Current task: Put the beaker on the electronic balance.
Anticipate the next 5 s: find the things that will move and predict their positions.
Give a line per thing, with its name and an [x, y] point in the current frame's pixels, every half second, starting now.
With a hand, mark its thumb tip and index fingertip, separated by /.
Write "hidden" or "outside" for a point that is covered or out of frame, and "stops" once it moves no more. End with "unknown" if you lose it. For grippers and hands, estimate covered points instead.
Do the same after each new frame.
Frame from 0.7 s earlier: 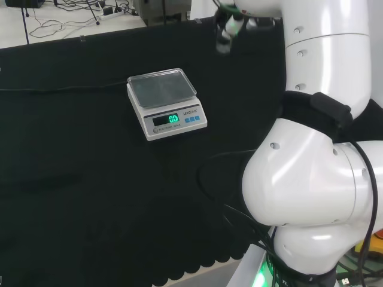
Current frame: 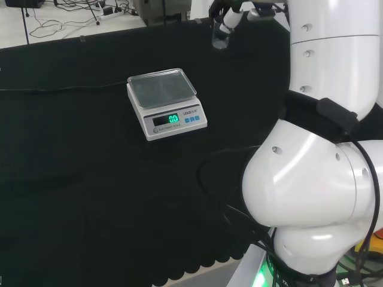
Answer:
clear glass beaker: [221, 33] [212, 41] [200, 49] [185, 55] [175, 60] [171, 68] [170, 75] [169, 79] stops
black and white robot hand: [219, 36]/[212, 23] [211, 44]/[203, 32] [199, 51]/[190, 40] [185, 58]/[176, 47] [176, 63]/[165, 53] [172, 71]/[161, 62] [171, 78]/[161, 68] [170, 82]/[160, 71] stops

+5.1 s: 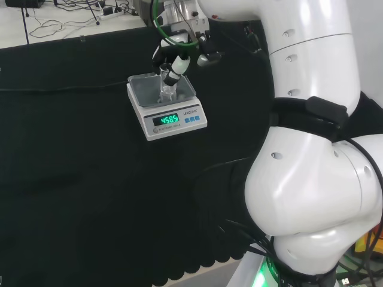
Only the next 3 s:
black and white robot hand: [168, 82]/[157, 72] [166, 85]/[157, 75] [160, 86]/[153, 74] [157, 88]/[149, 74] [157, 86]/[149, 71] [159, 77]/[151, 61] [160, 66]/[152, 47]

